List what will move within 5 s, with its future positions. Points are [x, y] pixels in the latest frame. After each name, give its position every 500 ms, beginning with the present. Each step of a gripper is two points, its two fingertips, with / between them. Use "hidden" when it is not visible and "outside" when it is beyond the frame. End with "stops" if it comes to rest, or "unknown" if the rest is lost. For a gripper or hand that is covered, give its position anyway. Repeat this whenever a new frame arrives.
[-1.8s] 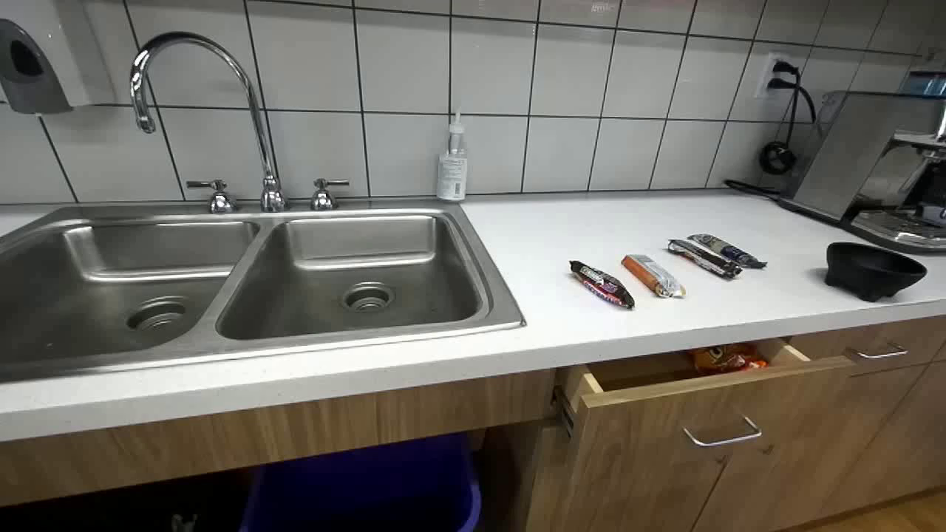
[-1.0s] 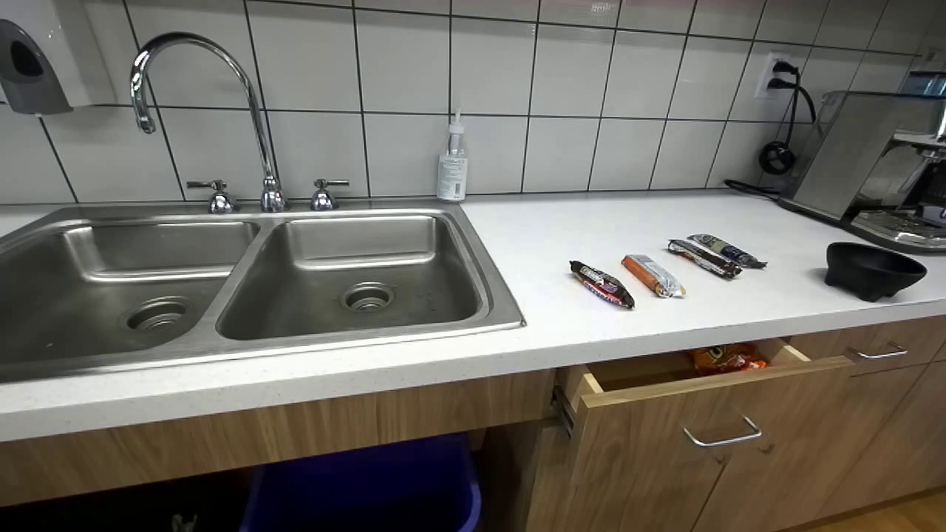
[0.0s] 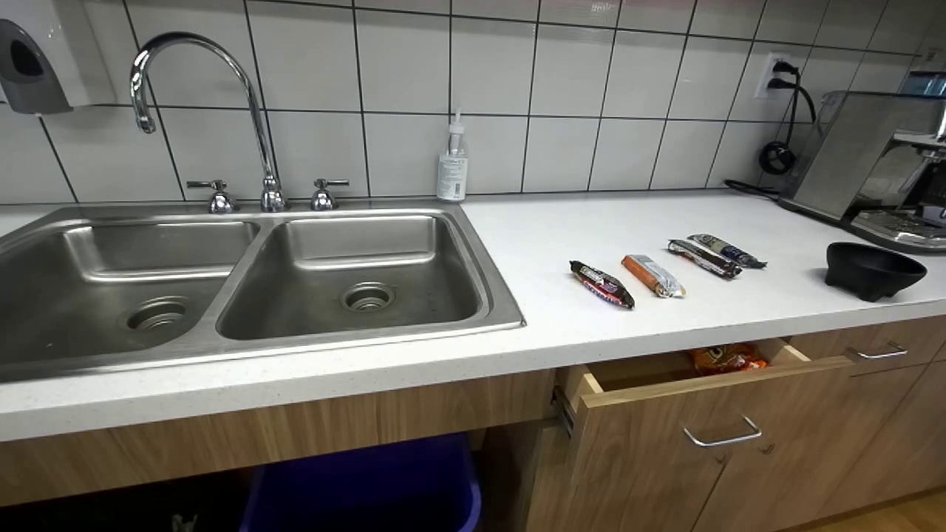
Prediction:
gripper: outside outside outside/[908, 232] [916, 256]/[853, 269] [861, 284]/[801, 298] [828, 308]/[771, 323] [805, 323]/[750, 342] [785, 338]/[731, 356] [761, 348]/[708, 364] [741, 354]/[686, 364] [735, 355]/[680, 364]

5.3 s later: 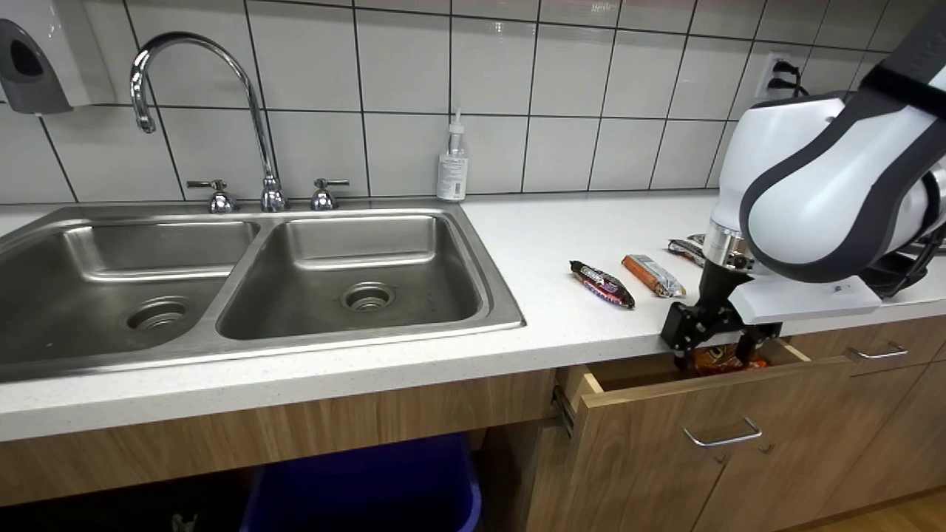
wooden drawer: [687, 381] [687, 381] [687, 381] [687, 381] [687, 381] [687, 381] [687, 381] [691, 385] [702, 396] [719, 415] [738, 434]
orange chip bag: [724, 356] [724, 356] [724, 356] [724, 356] [724, 356] [724, 356] [724, 356] [728, 360] [742, 374] [767, 396] [795, 421]
gripper: [737, 359]/[682, 368] [739, 365]/[684, 376] [739, 367]/[683, 377] [736, 369]/[678, 375] [730, 368]/[673, 375] [725, 364]/[671, 376] [724, 369]/[670, 381] [725, 371]/[671, 383] [740, 386]/[684, 399] [767, 409]/[708, 424] [803, 437]/[742, 456]

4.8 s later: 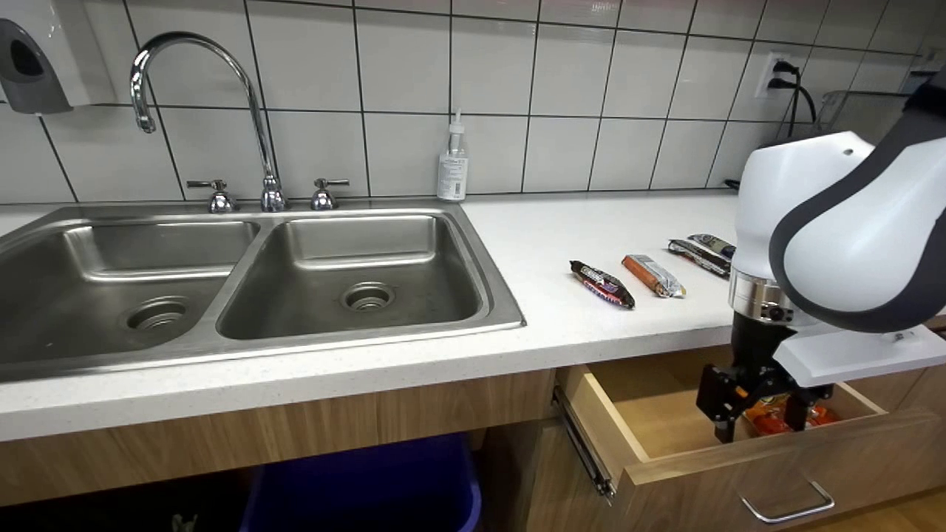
wooden drawer: [732, 427] [748, 444] [752, 447] stops
orange chip bag: [785, 412] [810, 434] stops
gripper: [788, 425]/[727, 442] [822, 448]/[760, 470] [854, 452]/[791, 479] [897, 427]/[831, 456] [914, 386]/[844, 412] [906, 342]/[838, 367] [874, 298]/[811, 319] [816, 269]/[756, 285] [765, 258]/[709, 271] [732, 258]/[678, 269] [709, 260]/[658, 270]

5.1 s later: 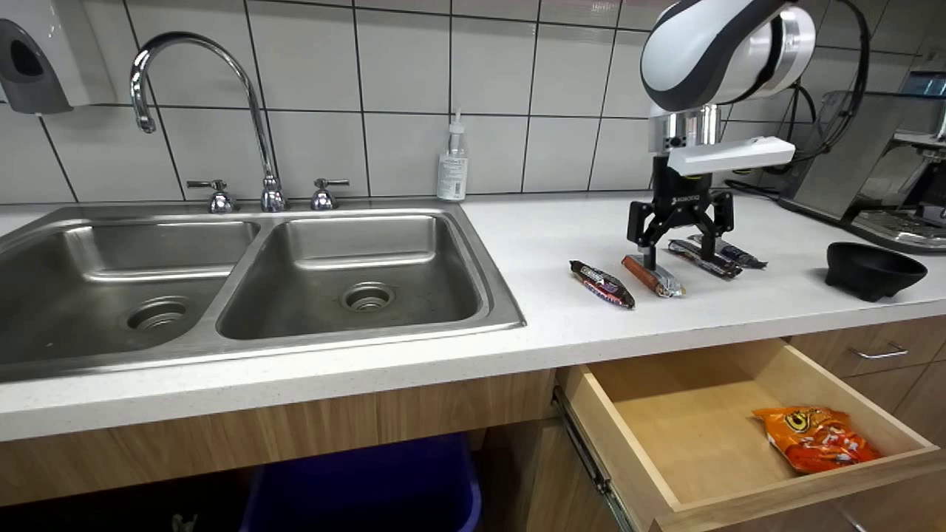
orange and silver snack bar: [652, 275] [652, 275] [652, 275] [652, 275] [652, 275] [652, 275] [652, 275] [646, 275] [647, 274] [659, 278] [685, 288]
gripper: [704, 261]/[653, 270] [692, 263]/[641, 270] [685, 260]/[635, 267] [684, 260]/[634, 267] [678, 269]/[629, 275] [674, 274]/[625, 279] [670, 273]/[621, 277] [653, 279]/[629, 280] [651, 279]/[630, 280] [663, 279]/[640, 280] [692, 288]/[668, 289]

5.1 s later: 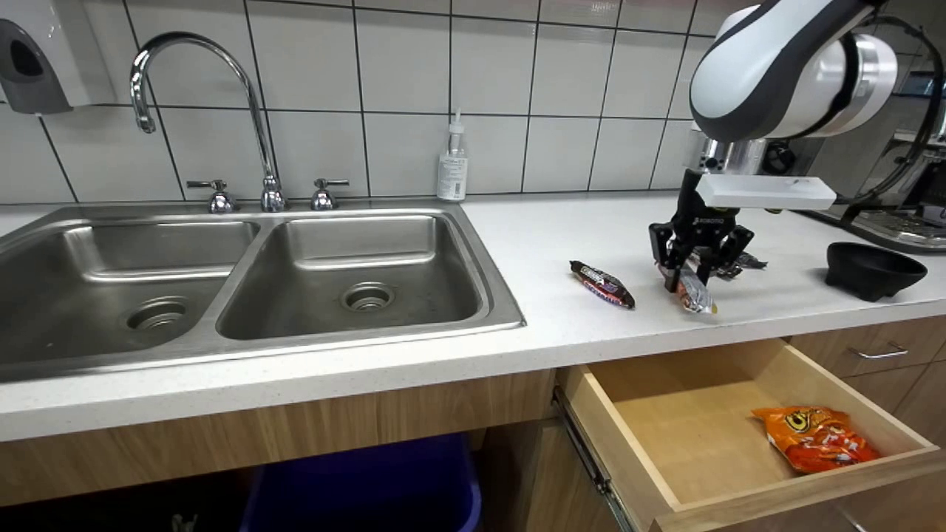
orange and silver snack bar: [689, 290] [714, 303] [741, 328] [766, 358] [778, 379] [785, 397] [779, 413] [769, 429] [764, 440] [759, 451] [757, 457]
gripper: [696, 290]/[671, 290] [722, 304]/[696, 304] [750, 330]/[720, 327] [774, 360]/[740, 355] [790, 381]/[754, 374] [802, 402]/[764, 394] [798, 415]/[761, 404] [802, 421]/[755, 407] [819, 413]/[735, 389] [815, 401]/[731, 376] [808, 380]/[725, 361]

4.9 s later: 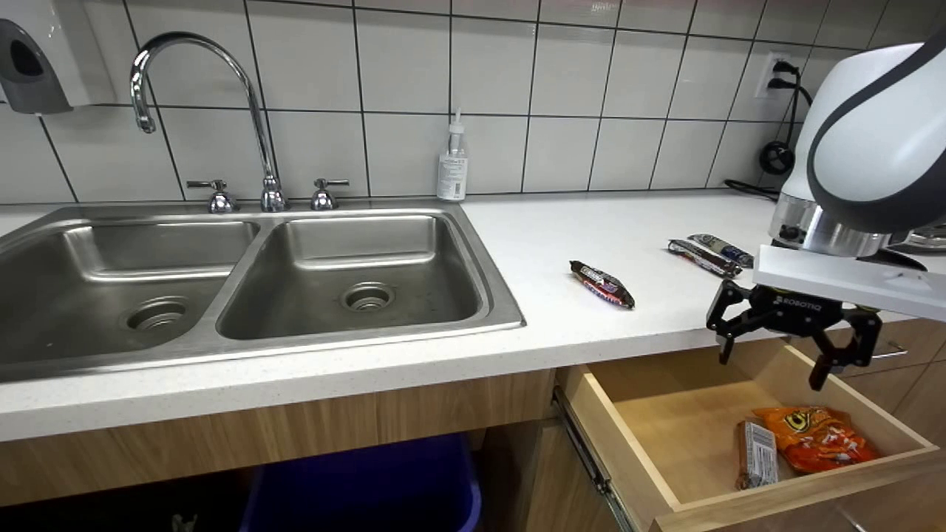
dark brown candy bar: [602, 284] [602, 284] [602, 284] [602, 284] [602, 284] [602, 284] [602, 284] [602, 284] [603, 284] [610, 284] [622, 284]
gripper: [809, 383]/[725, 363] [801, 356]/[722, 347] [770, 319]/[698, 315] [740, 292]/[674, 292] [703, 276]/[644, 281] [666, 270]/[613, 279] [639, 268]/[589, 277] [623, 268]/[575, 278] [614, 272]/[574, 281] [600, 278]/[585, 281] [602, 274]/[589, 277]

